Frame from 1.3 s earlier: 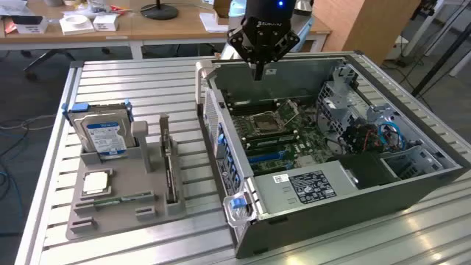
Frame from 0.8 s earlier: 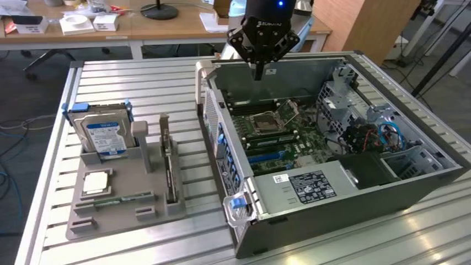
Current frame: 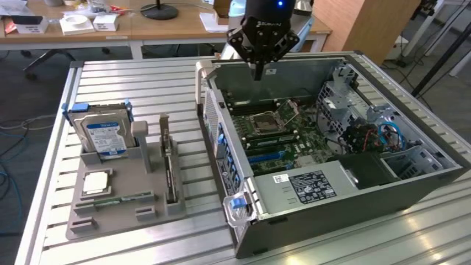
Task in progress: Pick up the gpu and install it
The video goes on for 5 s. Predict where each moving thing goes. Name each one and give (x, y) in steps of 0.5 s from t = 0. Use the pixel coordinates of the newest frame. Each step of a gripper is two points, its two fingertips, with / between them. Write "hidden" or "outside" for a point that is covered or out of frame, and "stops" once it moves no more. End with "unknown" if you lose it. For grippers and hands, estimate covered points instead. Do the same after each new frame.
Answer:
gripper: (255, 78)/(255, 78) (252, 78)/(252, 78) (247, 79)/(247, 79) (242, 79)/(241, 79) (235, 80)/(235, 80) (229, 80)/(229, 80) (223, 81)/(223, 81) (217, 81)/(217, 81) (211, 82)/(211, 82) (204, 82)/(204, 82) (197, 83)/(197, 83)

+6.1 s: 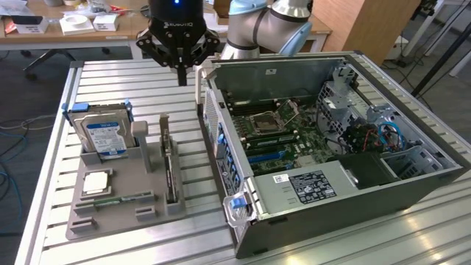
gripper: (181, 84)/(181, 84) (176, 84)/(176, 84) (169, 85)/(169, 85) (164, 86)/(164, 86) (160, 86)/(160, 86) (159, 86)/(158, 86) (158, 86)/(158, 86) (158, 88)/(158, 88) (158, 91)/(158, 91) (158, 95)/(158, 95) (157, 99)/(157, 99)

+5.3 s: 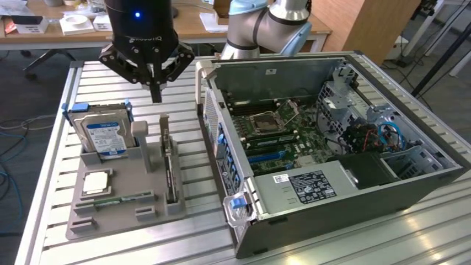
gripper: (157, 101)/(157, 101) (158, 105)/(158, 105) (158, 108)/(158, 108) (158, 110)/(158, 110) (158, 110)/(158, 110) (158, 110)/(158, 110) (160, 110)/(157, 110) (166, 109)/(151, 110) (172, 108)/(144, 110) stops

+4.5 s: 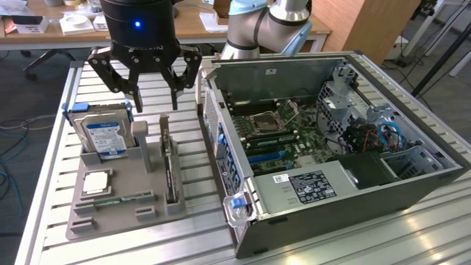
gripper: (174, 107)/(142, 110) (174, 109)/(142, 111) (174, 113)/(143, 115) (175, 116)/(144, 119) (175, 120)/(145, 123) (175, 124)/(145, 127) (176, 128)/(146, 130) (176, 131)/(147, 134) (176, 134)/(148, 137) (176, 137)/(148, 140) (177, 140)/(149, 142)

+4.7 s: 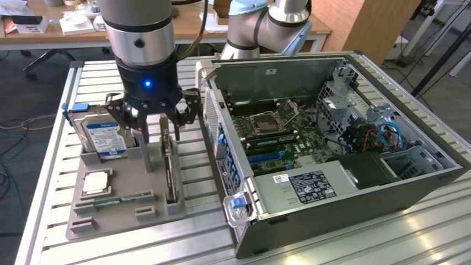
gripper: (177, 138)/(149, 141) (177, 141)/(149, 143) (177, 143)/(150, 146) (177, 146)/(150, 149) (178, 149)/(151, 152) (178, 152)/(152, 154) (178, 154)/(152, 157) (178, 156)/(153, 159) (178, 158)/(153, 161) stops

